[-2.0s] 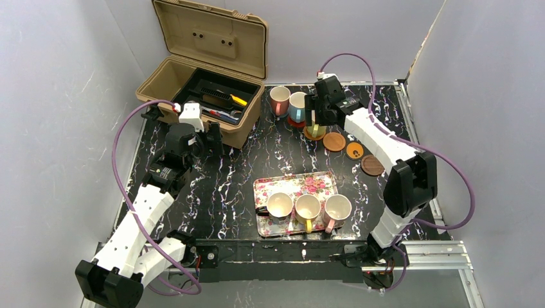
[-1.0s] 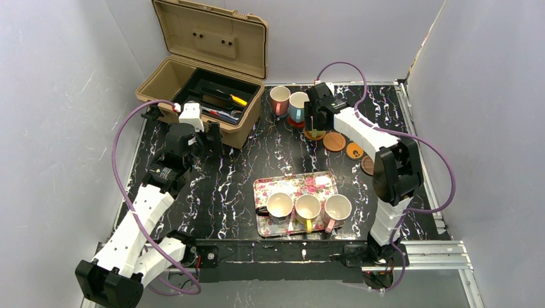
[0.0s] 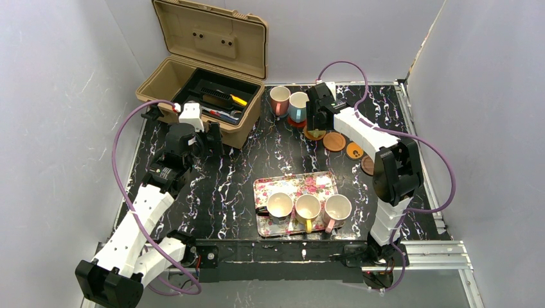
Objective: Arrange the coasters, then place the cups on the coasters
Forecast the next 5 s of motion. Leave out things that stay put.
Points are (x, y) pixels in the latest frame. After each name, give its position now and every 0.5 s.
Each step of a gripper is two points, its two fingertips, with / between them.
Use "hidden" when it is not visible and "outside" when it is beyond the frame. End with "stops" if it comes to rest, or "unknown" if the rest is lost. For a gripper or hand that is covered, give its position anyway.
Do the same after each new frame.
light pink mug: (336, 211) (336, 211) (336, 211) (336, 211) (336, 211) (336, 211) (333, 200) (323, 173) (318, 175) stops
right gripper: (309, 130)/(327, 130) (307, 132)/(326, 131) (305, 134)/(324, 133) (324, 165)/(346, 166) (342, 199)/(365, 201) (344, 208)/(358, 210) (341, 198)/(348, 199) (334, 170)/(339, 170) (329, 171)/(333, 170) (324, 170)/(331, 169) (322, 166)/(336, 165)

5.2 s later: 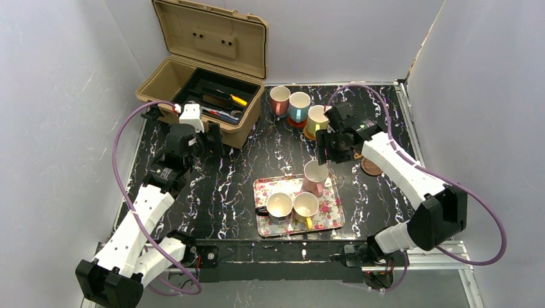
light pink mug: (315, 176) (315, 176) (317, 177) (323, 166) (334, 152) (346, 142) (342, 140) (340, 135) stops
right gripper: (321, 164)/(339, 163) (325, 178)/(338, 178) (328, 177)/(333, 177) (332, 166)/(337, 166) (343, 151)/(348, 152) (355, 140)/(359, 142) (351, 137)/(355, 139) (348, 132)/(352, 134) (347, 131)/(351, 133) stops

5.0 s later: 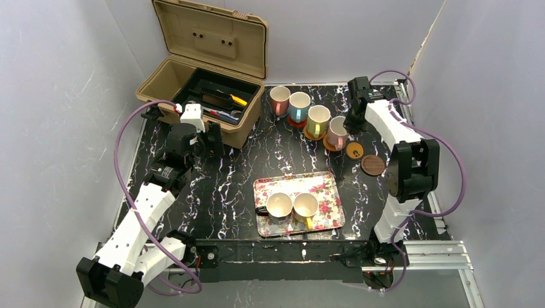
right gripper: (344, 128)/(349, 130) (344, 128)/(350, 131) (340, 127)/(354, 131) (333, 132)/(354, 135) (329, 140)/(349, 141) (329, 142)/(348, 142) (330, 142)/(348, 142) (330, 141)/(349, 141) (324, 149)/(345, 147) (309, 197)/(327, 189) (311, 201)/(321, 197)

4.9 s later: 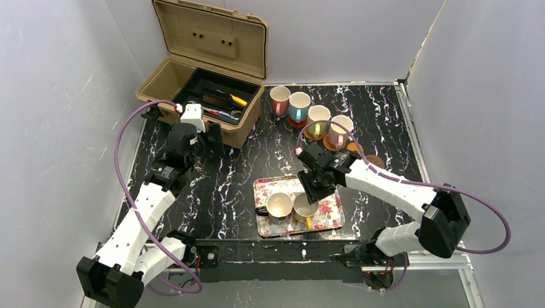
yellow mug: (306, 208) (304, 200) (335, 166) (359, 145) (369, 143) (366, 145) (363, 143) stops
right gripper: (311, 203)/(321, 197) (312, 194)/(317, 192) (345, 163)/(350, 162) (370, 143)/(374, 143) (380, 142)/(384, 142) (377, 141)/(381, 141) (373, 139)/(378, 138) (372, 139)/(376, 139) stops

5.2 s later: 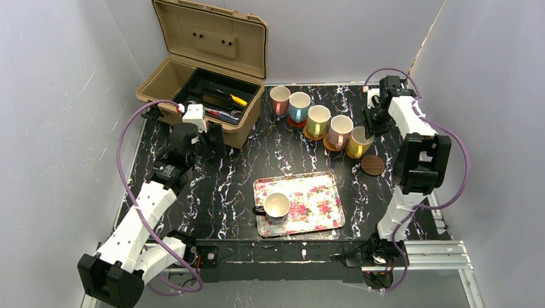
left gripper: (220, 155)/(201, 157) (220, 155)/(201, 157) (220, 155)/(201, 157) (220, 155)/(201, 157) (220, 155)/(201, 157) (220, 155)/(201, 157) (220, 155)/(201, 157) (226, 161)/(208, 163) (250, 184)/(236, 189) (267, 199)/(255, 206) (269, 200)/(261, 205)
right gripper: (367, 139)/(378, 135) (362, 142)/(378, 140) (357, 148)/(375, 148) (354, 150)/(373, 150) (352, 150)/(371, 150) (352, 150)/(371, 150) (354, 149)/(372, 150) (356, 145)/(375, 146) (358, 150)/(377, 151) (358, 155)/(378, 156) (357, 159)/(376, 160)

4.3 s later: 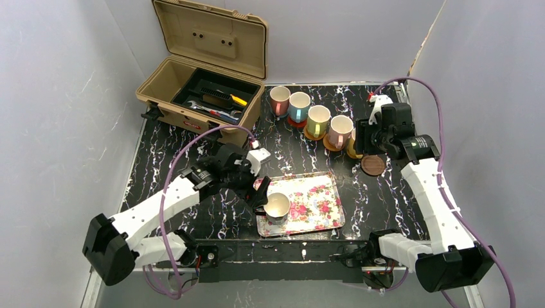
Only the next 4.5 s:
black mug with cream interior: (276, 208) (276, 209) (276, 209) (275, 207) (277, 202) (280, 198) (282, 197) (286, 197) (291, 198) (295, 198)
left gripper: (266, 199)/(254, 207) (269, 200)/(259, 205) (271, 201)/(264, 203) (268, 200)/(263, 203) (270, 198)/(265, 201) (273, 198)/(269, 199) (276, 198)/(272, 200) (280, 199)/(276, 201) (285, 200)/(280, 202) (289, 201)/(283, 203)
right gripper: (359, 154)/(378, 155) (358, 158)/(377, 159) (357, 161)/(376, 162) (349, 165)/(368, 166) (327, 173)/(348, 176) (305, 183)/(325, 185) (296, 188)/(311, 189) (292, 191)/(304, 191) stops

